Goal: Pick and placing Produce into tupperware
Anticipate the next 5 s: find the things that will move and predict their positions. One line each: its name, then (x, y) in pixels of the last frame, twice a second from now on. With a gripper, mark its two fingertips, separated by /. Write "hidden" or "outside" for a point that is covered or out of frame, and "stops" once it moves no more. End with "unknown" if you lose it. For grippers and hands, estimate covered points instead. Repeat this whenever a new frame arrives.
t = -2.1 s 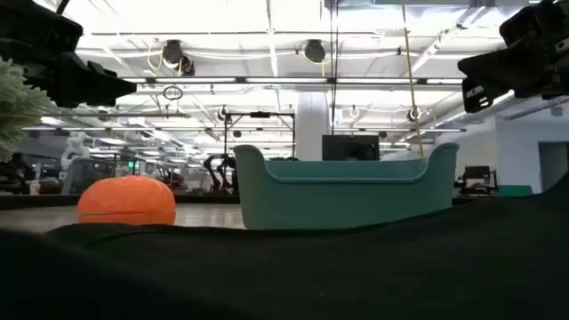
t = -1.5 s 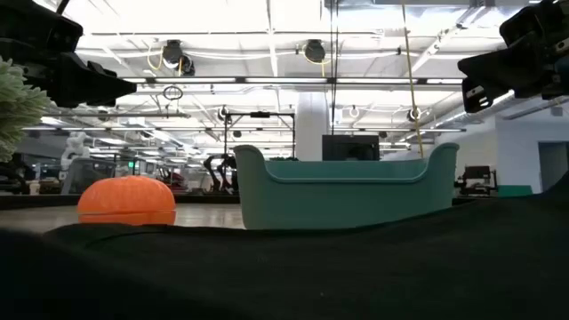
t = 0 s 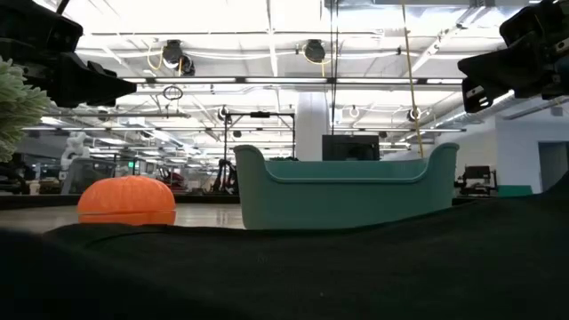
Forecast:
robot's left gripper: (132, 90)/(130, 89) (132, 90)/(130, 89) (132, 90)/(130, 89) (132, 90)/(130, 89) (133, 86)/(131, 85) (136, 56)/(134, 54) (136, 63)/(133, 61) (139, 68)/(137, 66) (138, 53)/(136, 51) (153, 71)/(151, 69) (154, 64)/(152, 62)
robot's right gripper: (461, 81)/(461, 81) (461, 81)/(461, 81) (461, 81)/(461, 81) (461, 79)/(461, 79) (459, 67)/(459, 67) (459, 63)/(459, 63) (450, 68)/(450, 68) (445, 72)/(445, 72) (445, 72)/(445, 72) (445, 71)/(445, 71) (441, 65)/(441, 65)

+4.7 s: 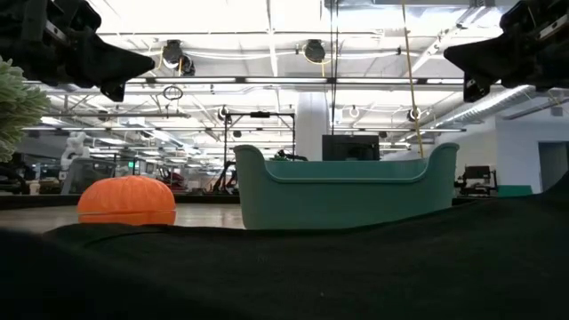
robot's right gripper: (444, 67)/(444, 67) (434, 64)/(434, 64) (407, 63)/(407, 63) (398, 73)/(398, 73) (404, 87)/(404, 87) (412, 105)/(412, 105) (405, 93)/(405, 93) (405, 103)/(405, 103) (402, 114)/(402, 114) (408, 114)/(408, 115) (404, 109)/(409, 118)

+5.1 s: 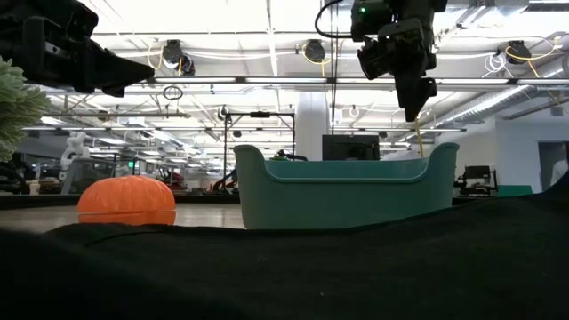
green striped toy watermelon: hidden hidden hidden hidden hidden hidden hidden (367, 100) (356, 92) (341, 84) (317, 72)
robot's right gripper: (403, 106)/(410, 119) (401, 120)/(415, 138) (399, 146)/(417, 162) (399, 170)/(418, 183) (410, 194)/(425, 202) (411, 192)/(422, 199) (404, 177)/(414, 186) (367, 105)/(377, 123) (381, 76)/(390, 93) (363, 88)/(369, 109) (315, 56)/(316, 85)

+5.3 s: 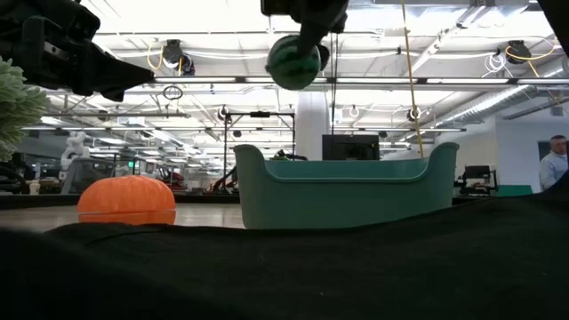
green striped toy watermelon: (294, 62) (281, 68) (305, 112) (310, 125) (315, 148) (310, 147) (303, 146) (299, 161) (311, 182) (310, 184) (306, 185)
robot's right gripper: (305, 56)/(299, 85) (306, 77)/(276, 91) (330, 120)/(284, 122) (340, 151)/(291, 143) (350, 168)/(293, 154) (346, 170)/(290, 156) (335, 168)/(281, 156) (332, 184)/(280, 169) (345, 206)/(290, 188) stops

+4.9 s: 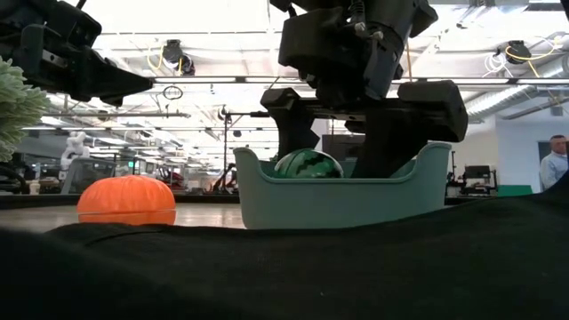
robot's right gripper: (345, 207)/(286, 189) (335, 189)/(282, 170) (334, 154)/(283, 140) (301, 107)/(272, 103) (275, 110)/(273, 109) (289, 150)/(289, 150) (290, 152)/(290, 152) (286, 157)/(286, 157) (283, 156)/(283, 156) (290, 160)/(290, 160) (286, 152)/(286, 152)

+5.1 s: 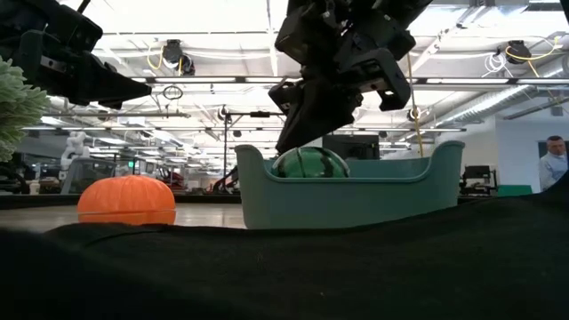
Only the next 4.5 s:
robot's right gripper: (282, 149)/(282, 149) (289, 168)/(289, 168) (287, 174)/(287, 174) (281, 169)/(281, 169) (290, 120)/(290, 120) (357, 117)/(357, 117) (405, 140)/(405, 140) (392, 153)/(392, 153) (378, 175)/(378, 175) (362, 141)/(362, 141)

